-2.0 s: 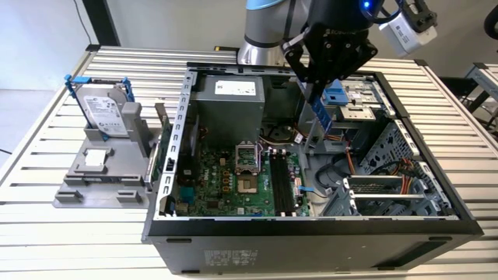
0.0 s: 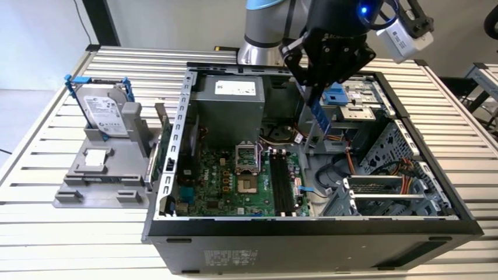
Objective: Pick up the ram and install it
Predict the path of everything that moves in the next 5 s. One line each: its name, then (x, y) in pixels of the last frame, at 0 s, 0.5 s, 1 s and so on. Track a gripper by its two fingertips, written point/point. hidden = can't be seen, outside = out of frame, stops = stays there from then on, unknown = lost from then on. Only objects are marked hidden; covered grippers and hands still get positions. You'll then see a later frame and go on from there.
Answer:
blue RAM stick: (314, 104) (313, 105) (314, 106) (315, 108) (316, 108) (316, 109) (316, 110) (316, 110) (317, 111) stops
gripper: (310, 101)/(310, 101) (310, 103)/(310, 103) (311, 104)/(311, 104) (312, 106)/(312, 106) (313, 106)/(313, 106) (313, 106)/(313, 106) (313, 107)/(313, 107) stops

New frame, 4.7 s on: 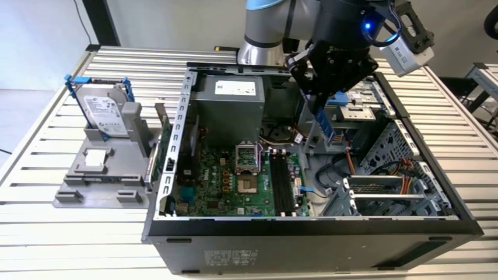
blue RAM stick: (317, 113) (317, 115) (317, 118) (317, 121) (318, 123) (318, 124) (318, 124) (318, 124) (317, 125) (315, 127) (314, 130)
gripper: (314, 109)/(314, 109) (314, 112)/(314, 112) (314, 114)/(314, 114) (315, 115)/(315, 115) (316, 119)/(316, 119) (316, 120)/(316, 120) (316, 120)/(316, 120) (316, 120)/(316, 120) (316, 121)/(316, 121) (315, 123)/(315, 123) (314, 127)/(314, 127)

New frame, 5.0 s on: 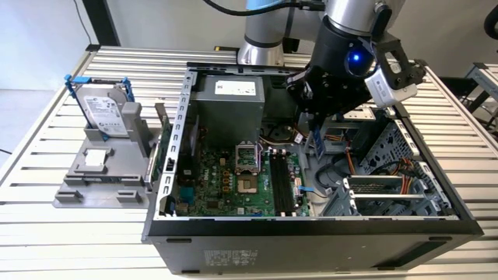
blue RAM stick: (314, 130) (313, 133) (312, 135) (312, 137) (310, 140) (309, 143) (308, 147) (307, 150) (306, 153) (304, 156) (303, 159)
gripper: (314, 127)/(314, 127) (312, 130)/(312, 130) (312, 132)/(312, 132) (312, 133)/(312, 133) (310, 136)/(310, 136) (309, 140)/(309, 140) (308, 143)/(308, 143) (306, 147)/(306, 147) (304, 150)/(304, 150) (303, 153)/(303, 153) (302, 156)/(302, 156)

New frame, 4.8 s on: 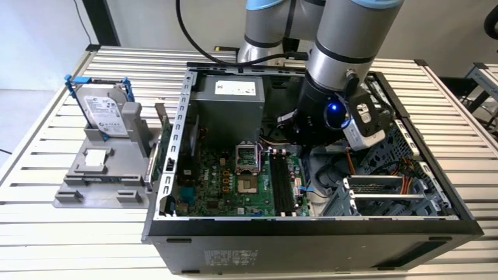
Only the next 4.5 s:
blue RAM stick: (303, 158) (303, 160) (302, 163) (301, 166) (300, 168) (298, 170) (297, 172) (296, 174) stops
gripper: (302, 155)/(302, 155) (301, 158)/(301, 158) (299, 161)/(299, 161) (299, 163)/(299, 163) (299, 167)/(299, 167) (296, 169)/(296, 169) (294, 171)/(294, 171) (293, 174)/(293, 174) stops

